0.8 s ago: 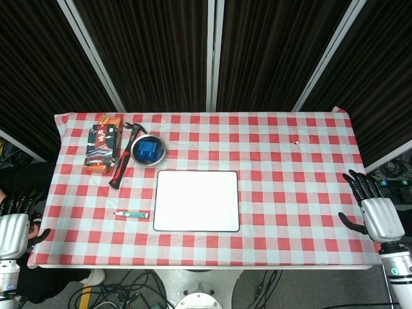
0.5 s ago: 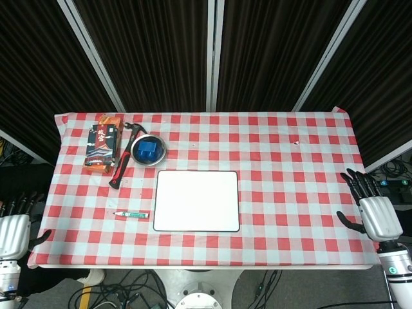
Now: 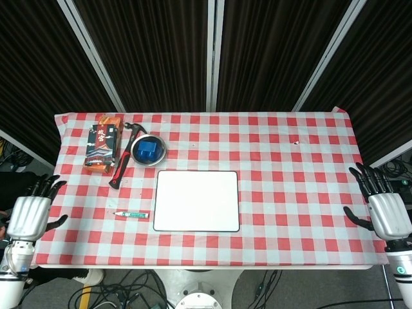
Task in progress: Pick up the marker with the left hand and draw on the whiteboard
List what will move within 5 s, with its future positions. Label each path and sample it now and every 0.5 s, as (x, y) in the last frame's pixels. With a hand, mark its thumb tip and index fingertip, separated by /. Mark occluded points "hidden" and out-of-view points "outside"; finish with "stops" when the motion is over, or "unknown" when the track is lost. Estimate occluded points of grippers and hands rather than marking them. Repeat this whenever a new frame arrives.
green and white marker: (131, 214) (131, 214) (131, 214) (131, 214) (131, 214) (131, 214) (145, 207) (161, 199) (181, 191) stops
left robot hand: (67, 216)/(66, 182) (103, 214)/(108, 190) (129, 218)/(136, 198) (138, 220)/(145, 201) (140, 218)/(145, 203) (144, 215)/(145, 207) (154, 208)/(154, 197) (167, 200)/(167, 188) (187, 193)/(188, 182) stops
right robot hand: (344, 207)/(350, 168) (348, 207)/(353, 168) (349, 208)/(353, 169) (349, 208)/(353, 170) stops

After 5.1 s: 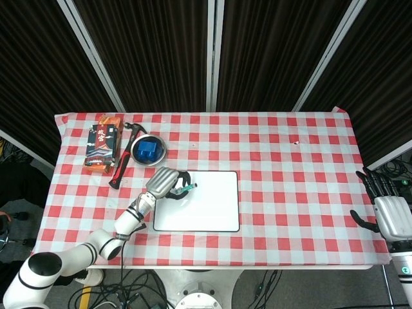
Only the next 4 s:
green and white marker: (182, 190) (185, 187) (184, 196) (185, 194) (186, 192) (192, 196) (197, 198) (156, 187) (130, 197)
left robot hand: (188, 191)/(189, 182) (191, 189)/(192, 180) (189, 198)/(191, 189) (191, 196)/(192, 186) (191, 194)/(192, 184) (197, 197)/(198, 188) (202, 200)/(203, 191) (161, 190)/(164, 180) (136, 201)/(140, 191)

